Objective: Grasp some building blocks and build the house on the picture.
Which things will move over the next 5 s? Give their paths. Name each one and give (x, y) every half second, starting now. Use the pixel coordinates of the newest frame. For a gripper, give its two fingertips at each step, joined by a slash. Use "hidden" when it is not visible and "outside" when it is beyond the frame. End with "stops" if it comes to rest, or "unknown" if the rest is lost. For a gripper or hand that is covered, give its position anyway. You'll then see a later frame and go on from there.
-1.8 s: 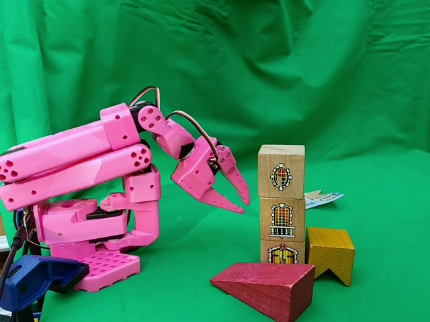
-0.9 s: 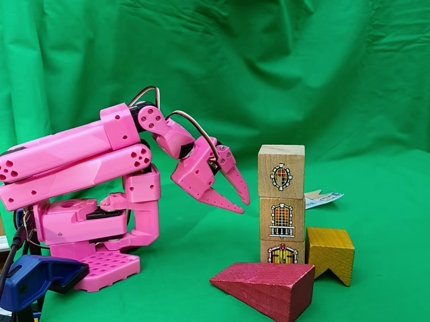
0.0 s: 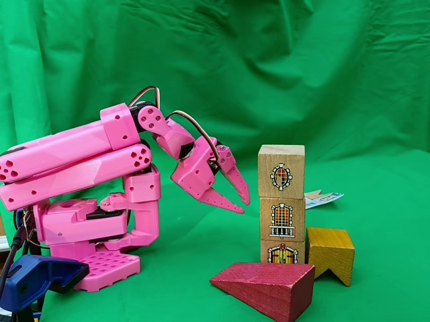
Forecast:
pink robot gripper: (243, 212)/(248, 204) (249, 180)/(254, 170) (256, 132)/(258, 122) (262, 84)/(262, 74) (277, 79)/(276, 72) (298, 81)/(297, 75) (300, 102)/(301, 97) (301, 116)/(302, 112) (302, 115)/(302, 111) (294, 124)/(294, 120) (298, 128)/(301, 122)

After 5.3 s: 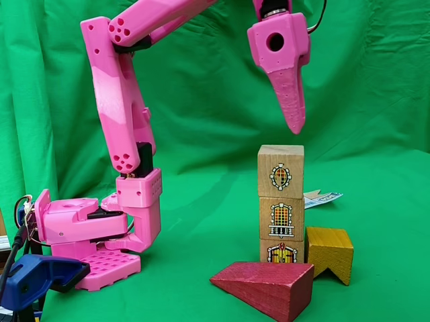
wooden cube with oval window: (281, 172) (281, 172) (281, 172) (281, 172) (281, 172) (281, 172) (281, 172) (289, 174) (307, 175) (325, 177) (337, 182)
pink robot gripper: (296, 134)/(301, 125) (277, 134)/(283, 126) (271, 138)/(272, 130) (271, 152)/(270, 140) (270, 162)/(270, 149) (275, 174)/(275, 160) (283, 182)/(282, 168) (290, 182)/(288, 169) (309, 183)/(304, 170) (328, 185)/(320, 171) (341, 190)/(332, 176)

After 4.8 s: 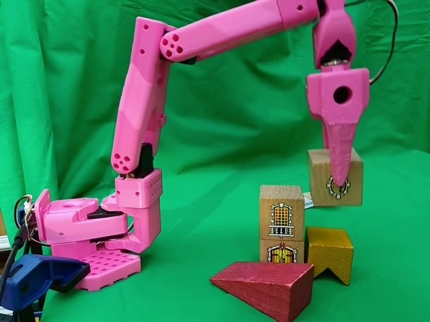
wooden cube with oval window: (335, 178) (340, 188) (344, 199) (347, 205) (341, 206) (334, 211) (334, 217) stops
pink robot gripper: (339, 186)/(330, 172) (344, 197)/(334, 182) (349, 209)/(338, 193) (351, 215)/(341, 199) (345, 216)/(336, 199) (337, 215)/(328, 195) (336, 209)/(331, 179) (321, 193)/(335, 151) (281, 218)/(307, 184) (268, 248)/(298, 214) (285, 282)/(312, 242)

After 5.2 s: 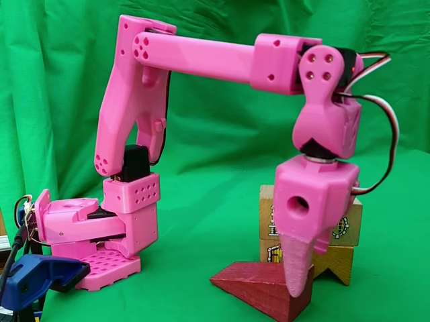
red wedge block: (270, 288) (270, 288) (270, 288) (270, 289) (266, 289) (273, 274) (295, 231) (309, 178) (311, 145) (310, 144) (308, 160)
pink robot gripper: (295, 296)/(320, 254) (266, 302)/(294, 260) (266, 310)/(293, 268) (271, 318)/(291, 281) (275, 321)/(291, 287) (289, 302)/(303, 269) (314, 246)/(326, 217) (328, 181)/(336, 159) (339, 137)/(334, 123) (339, 135)/(332, 122) (339, 155)/(333, 140)

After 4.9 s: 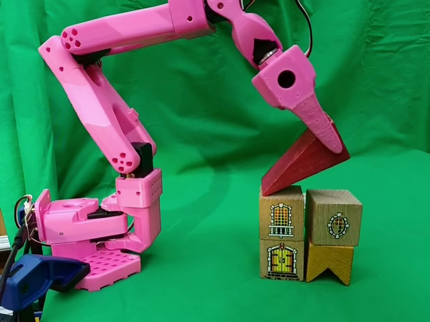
red wedge block: (308, 158) (304, 166) (311, 167) (317, 168) (320, 169) (315, 172) (313, 173) (314, 182) stops
pink robot gripper: (339, 152)/(333, 137) (339, 166)/(333, 150) (347, 169)/(340, 153) (355, 173)/(347, 156) (358, 176)/(349, 159) (353, 180)/(345, 163) (352, 178)/(342, 161) (350, 175)/(337, 157) (326, 167)/(315, 150) (287, 171)/(281, 159) (265, 180)/(261, 172)

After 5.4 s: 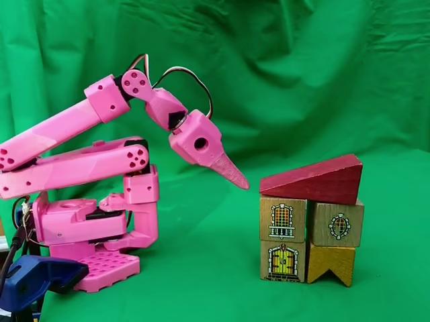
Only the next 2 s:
pink robot gripper: (247, 188)/(245, 182) (239, 203)/(240, 195) (233, 214)/(236, 205) (229, 221)/(233, 214) (225, 228)/(230, 221)

